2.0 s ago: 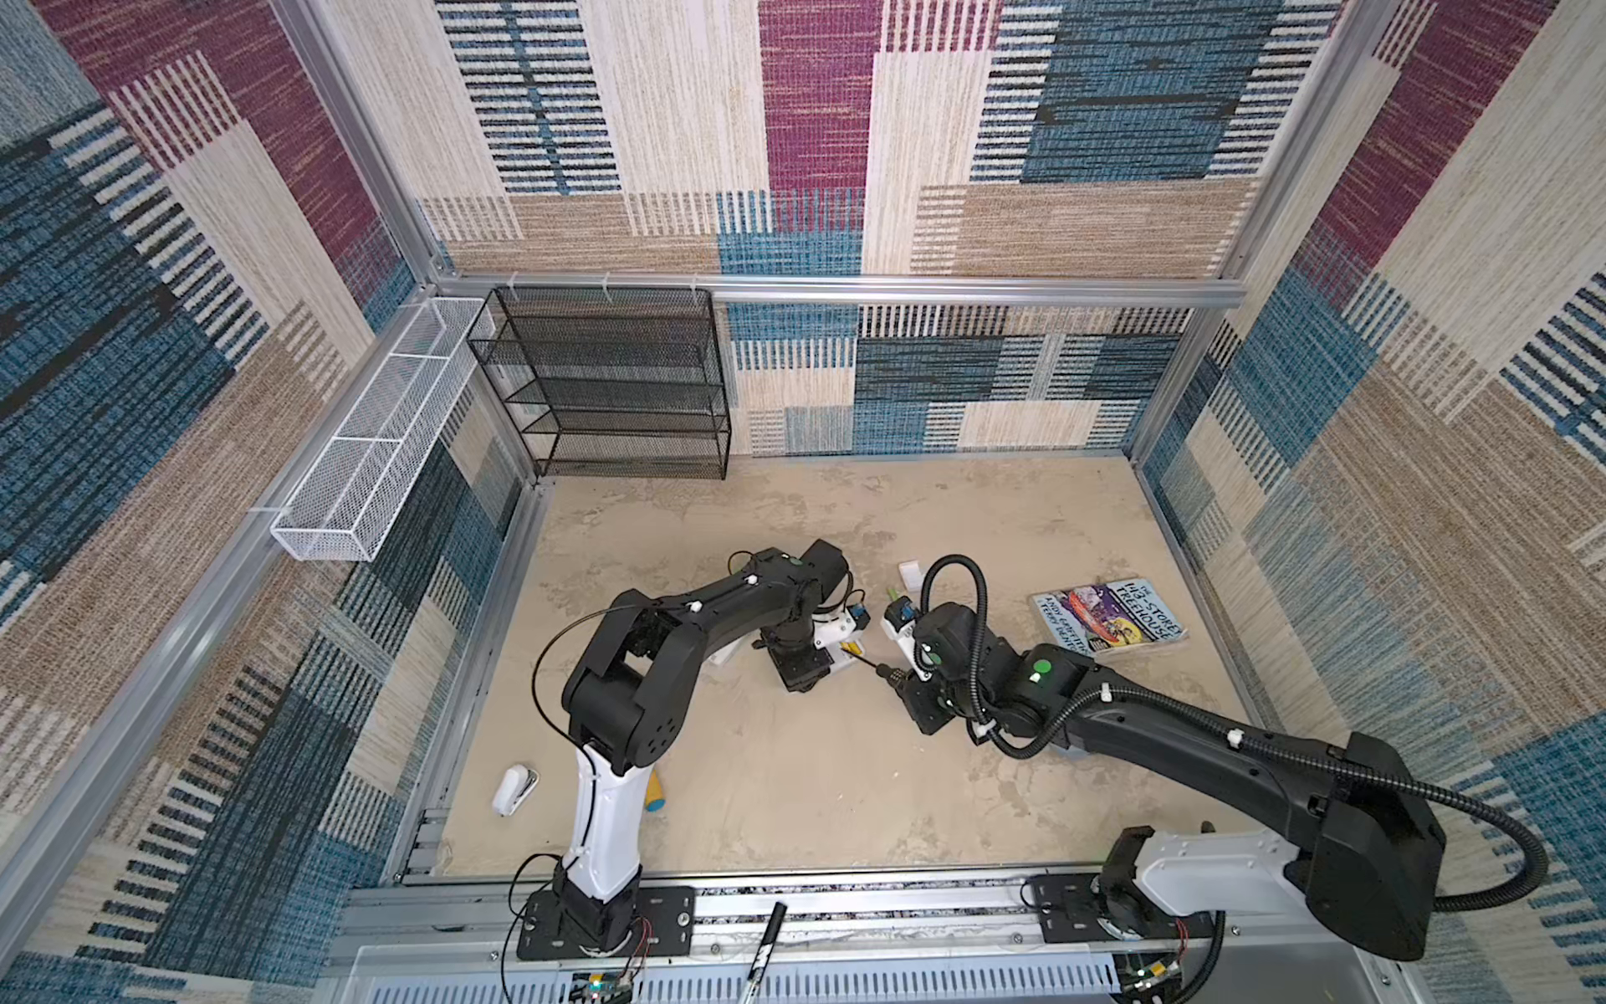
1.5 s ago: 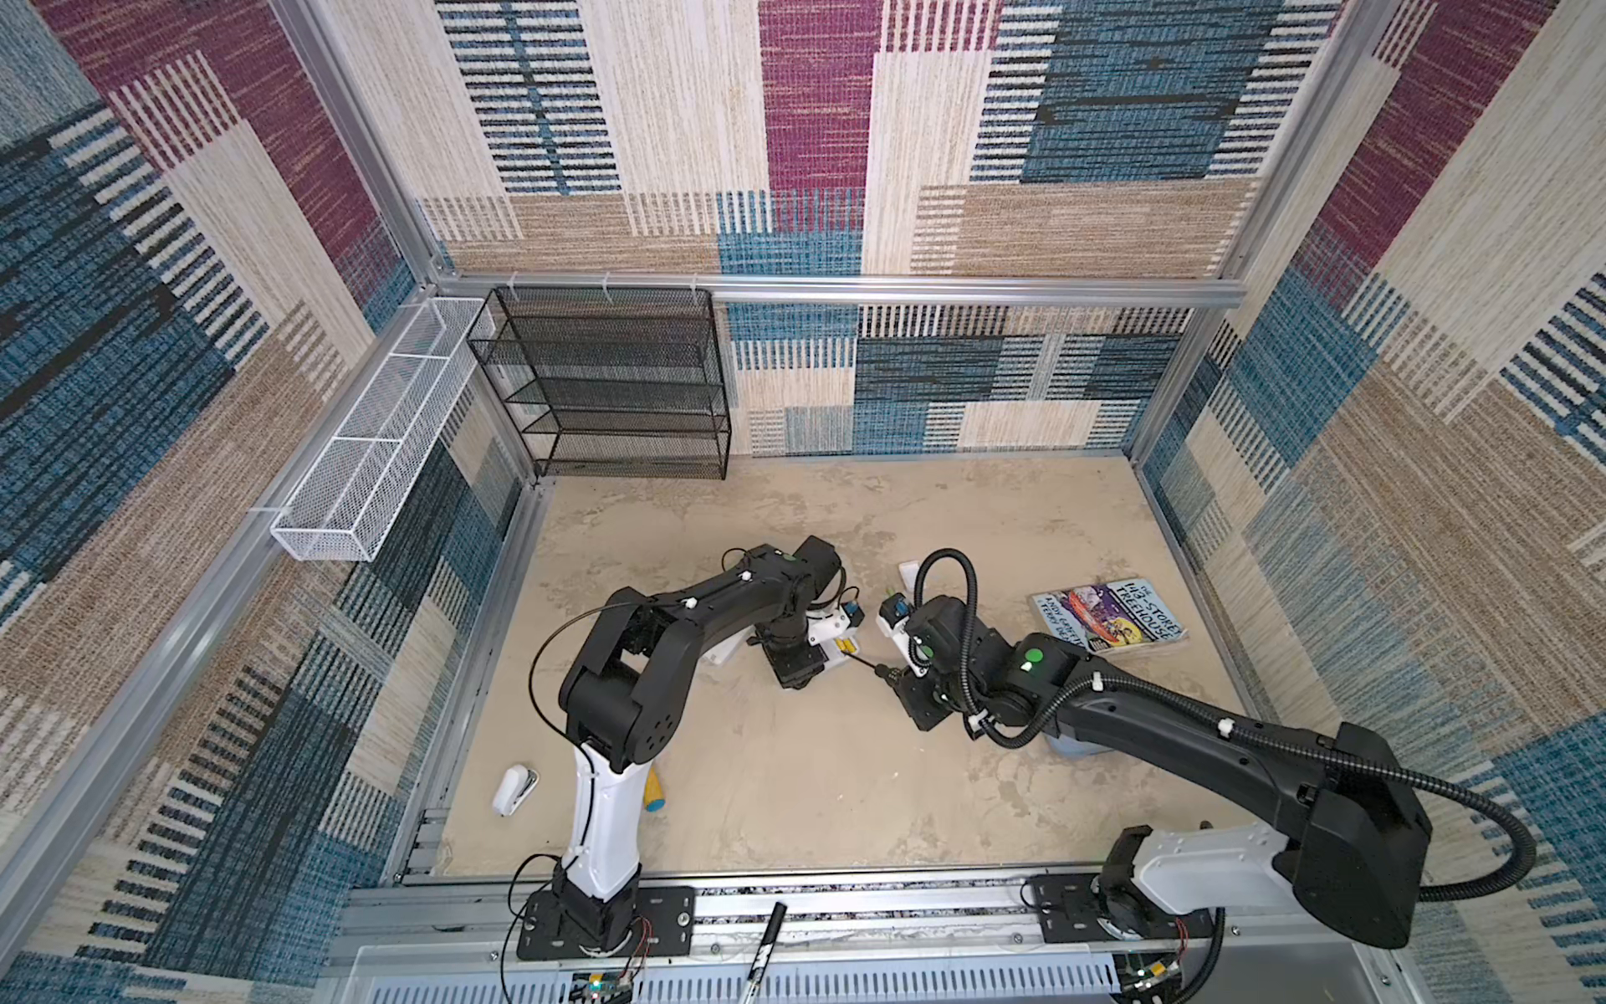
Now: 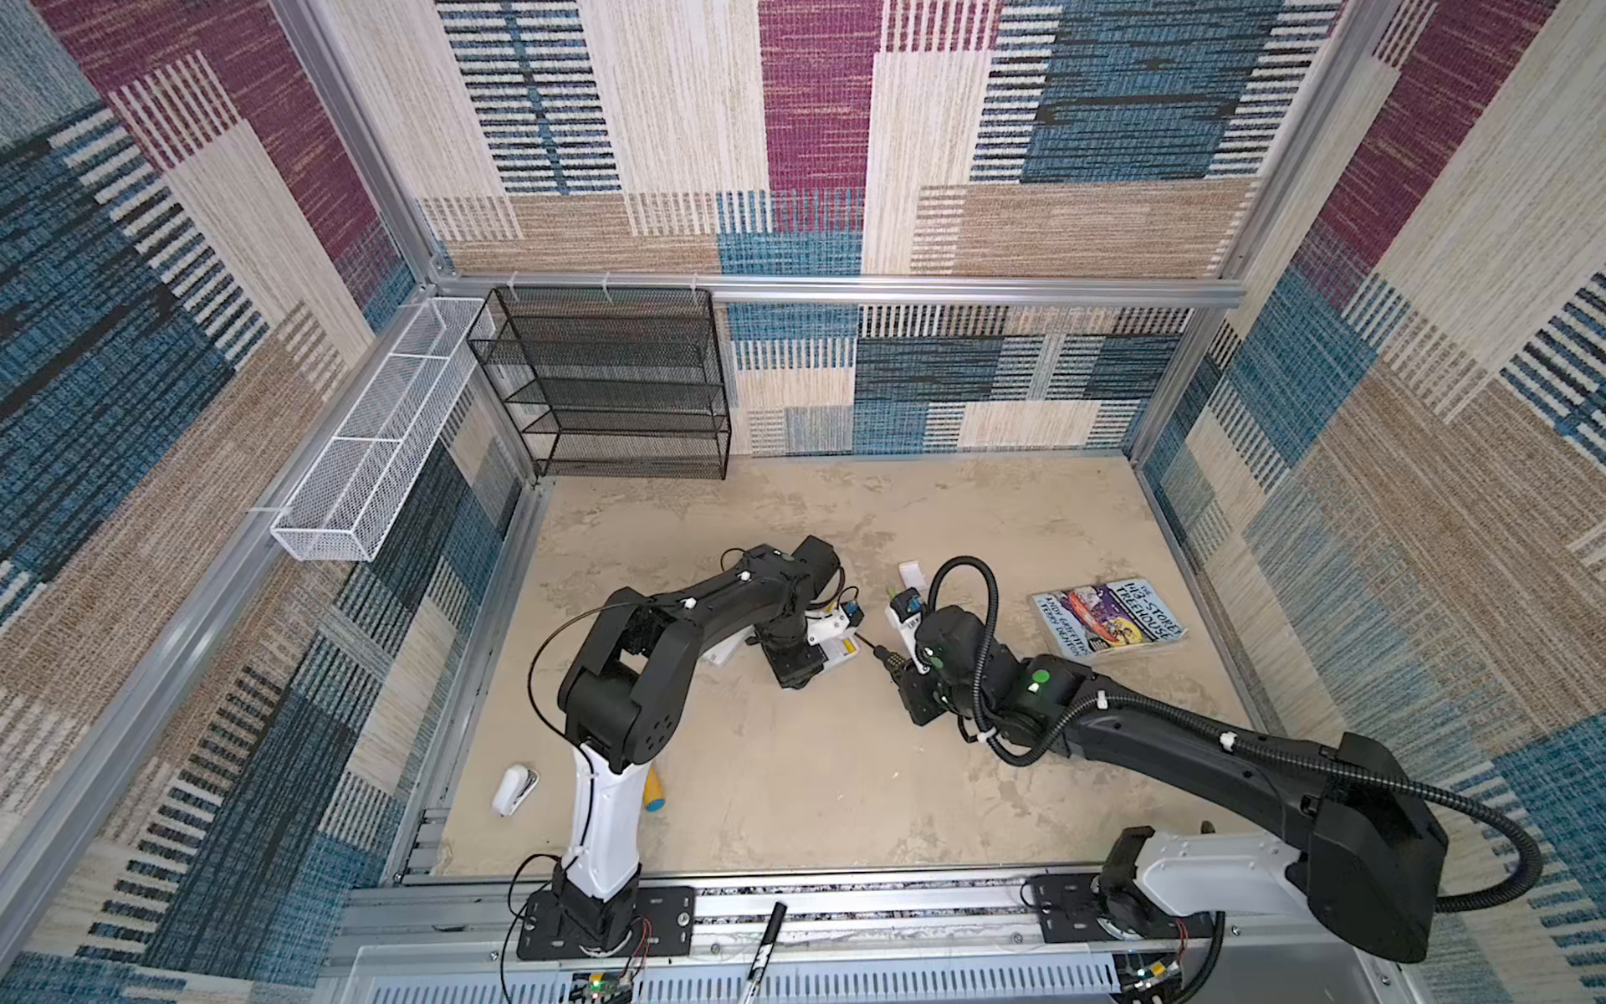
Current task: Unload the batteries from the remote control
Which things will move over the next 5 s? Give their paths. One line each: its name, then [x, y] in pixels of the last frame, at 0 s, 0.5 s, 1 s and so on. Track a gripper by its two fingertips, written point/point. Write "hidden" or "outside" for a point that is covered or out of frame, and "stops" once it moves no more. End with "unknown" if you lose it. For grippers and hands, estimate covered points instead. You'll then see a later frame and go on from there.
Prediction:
black and yellow screwdriver: [891, 660] [881, 663] [871, 665] [861, 668] [861, 672] [861, 673] [865, 672] [872, 670] [869, 672] [874, 646] [881, 612]
yellow battery: [848, 650] [844, 646] [840, 642] [836, 638] [836, 638] hidden hidden hidden hidden hidden [821, 592]
robot's right gripper: [894, 674]/[907, 667] [892, 688]/[904, 681] [882, 685]/[894, 680] [870, 694]/[883, 688] [870, 696]/[883, 691] [868, 697]/[881, 692] [873, 693]/[887, 689] [885, 696]/[898, 691] [872, 687]/[886, 682] [892, 658]/[905, 654] [887, 630]/[900, 626]

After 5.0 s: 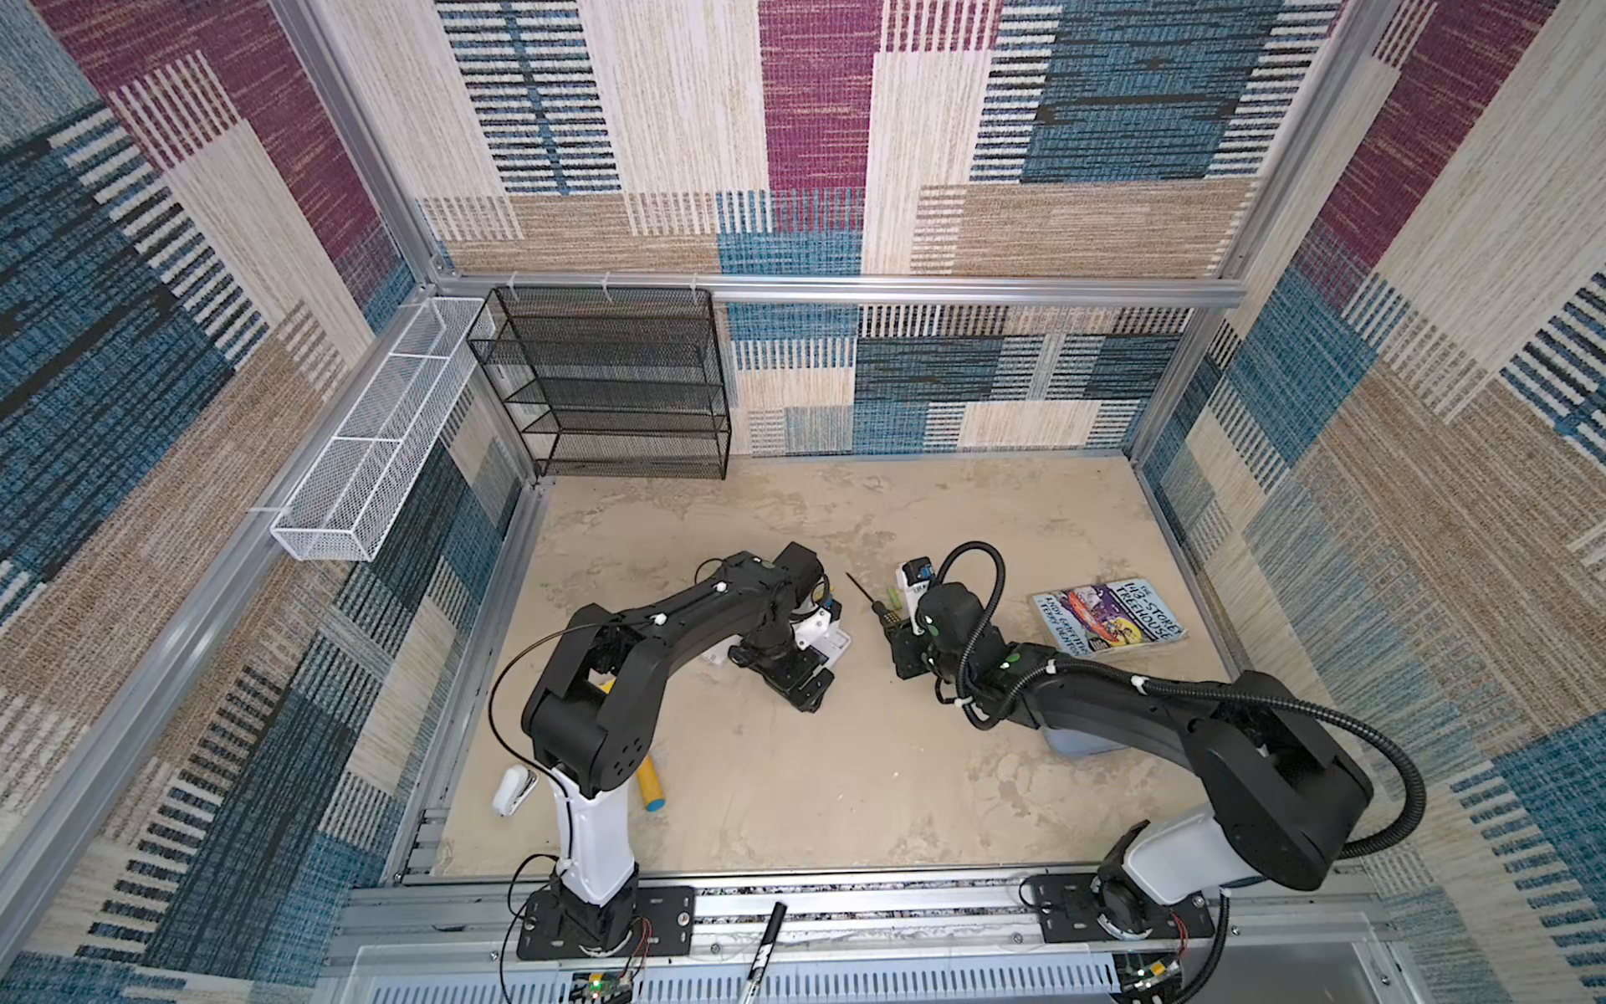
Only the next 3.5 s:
robot's left gripper: [771, 674]/[816, 709] [766, 622]/[816, 651] [731, 599]/[789, 622] [692, 598]/[754, 616] [646, 608]/[711, 617] [631, 612]/[695, 618] [624, 619]/[686, 625] [609, 595]/[671, 596]
robot's right gripper: [887, 630]/[900, 626] [883, 648]/[895, 645] [878, 658]/[893, 654] [862, 654]/[910, 639] [927, 596]/[985, 581] [1006, 594]/[1065, 587] [1003, 586]/[1061, 575] [1028, 587]/[1091, 585]

